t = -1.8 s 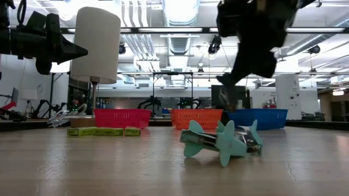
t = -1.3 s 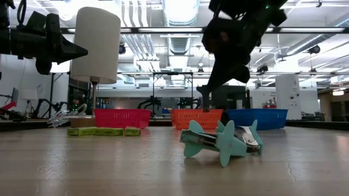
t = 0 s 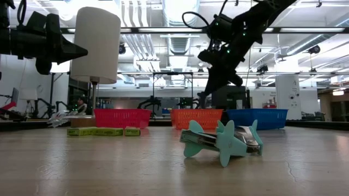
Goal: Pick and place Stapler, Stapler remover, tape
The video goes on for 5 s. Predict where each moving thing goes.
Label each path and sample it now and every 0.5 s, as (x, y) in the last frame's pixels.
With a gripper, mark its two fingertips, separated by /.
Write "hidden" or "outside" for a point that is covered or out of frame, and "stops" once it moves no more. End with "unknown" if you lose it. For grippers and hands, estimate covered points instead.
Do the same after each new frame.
mint green stapler: (241, 139) (241, 139) (241, 139) (241, 139) (241, 139) (241, 139) (241, 139) (239, 139) (240, 139) (252, 139) (230, 123)
robot's right gripper: (206, 94)/(206, 94) (205, 106)/(205, 106) (204, 107)/(206, 107) (194, 84)/(197, 86) (202, 68)/(204, 73) (236, 83)/(238, 89) (256, 118)/(259, 127) (248, 119)/(252, 128) (240, 127)/(243, 131) (241, 129)/(242, 129) (208, 109)/(208, 109)

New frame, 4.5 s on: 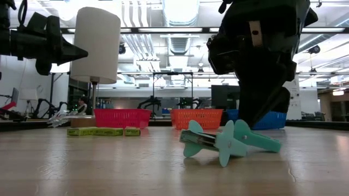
mint green stapler: (252, 139) (230, 123) (209, 108) (191, 96) (188, 101) (190, 106) (191, 109) hidden hidden hidden hidden
robot's right gripper: (241, 129)/(242, 129) (208, 109)/(208, 109) (192, 95)/(192, 95) (195, 90)/(195, 90) (192, 94)/(192, 94) (192, 101)/(192, 101) (192, 104)/(192, 104) (192, 110)/(192, 110) (183, 93)/(187, 94) (179, 73)/(179, 77) (180, 84)/(176, 89)

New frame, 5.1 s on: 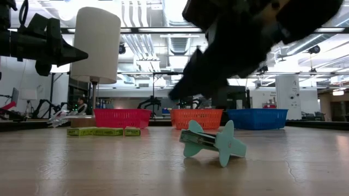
mint green stapler: (213, 143) (226, 141) (236, 140) (241, 142) (245, 144) (227, 125) (208, 106) (189, 88) hidden hidden hidden
robot's right gripper: (178, 90)/(173, 96) (183, 125)/(178, 130) (195, 130)/(191, 132) (214, 126)/(208, 130) (225, 132)/(220, 134) (223, 133)/(220, 134) (201, 122)/(201, 122) (186, 81)/(186, 81) (193, 92)/(193, 92) (193, 105)/(193, 105) (188, 96)/(191, 97)

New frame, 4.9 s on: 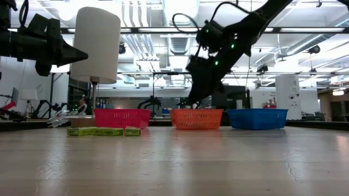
robot's left gripper: (86, 58)/(86, 58) (86, 58)/(86, 58) (86, 58)/(86, 58) (86, 58)/(86, 58) (86, 58)/(86, 58) (86, 58)/(86, 58) (86, 58)/(86, 58) (86, 58)/(86, 58) (84, 52)/(84, 51) (92, 49)/(92, 48) (99, 69)/(99, 68)
robot's right gripper: (189, 102)/(192, 103) (187, 47)/(187, 47) (234, 41)/(234, 41) (257, 56)/(257, 56) (264, 53)/(264, 53) (268, 54)/(268, 54) stops

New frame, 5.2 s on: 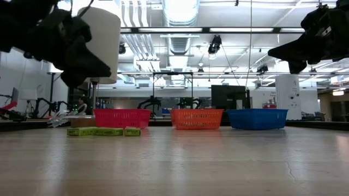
small yellow-green box: (108, 131) (108, 131) (108, 131) (109, 129) (113, 120) (117, 113) (118, 109) (119, 106) (119, 107) hidden hidden
robot's left gripper: (109, 70)/(109, 66) (116, 104)/(114, 101) (113, 122)/(111, 125) (114, 131)/(112, 134) (115, 128)/(114, 130) (123, 102)/(124, 105) (123, 90)/(128, 90) (120, 104)/(125, 104) (119, 105)/(126, 105) (124, 103)/(131, 101) (132, 85)/(137, 76)

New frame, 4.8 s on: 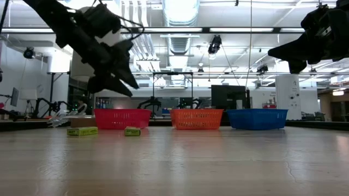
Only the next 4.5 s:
small yellow-green box: (82, 131) (82, 131) (82, 131) (87, 128) (91, 130) (95, 131) (95, 131) (95, 131) (96, 131) (110, 119)
robot's left gripper: (133, 93)/(139, 86) (105, 97)/(113, 88) (85, 115)/(94, 110) (86, 129)/(96, 126) (89, 129)/(97, 126) (99, 122)/(107, 119) (95, 124)/(105, 120) (93, 136)/(105, 133) (97, 132)/(102, 132) (108, 121)/(113, 121)

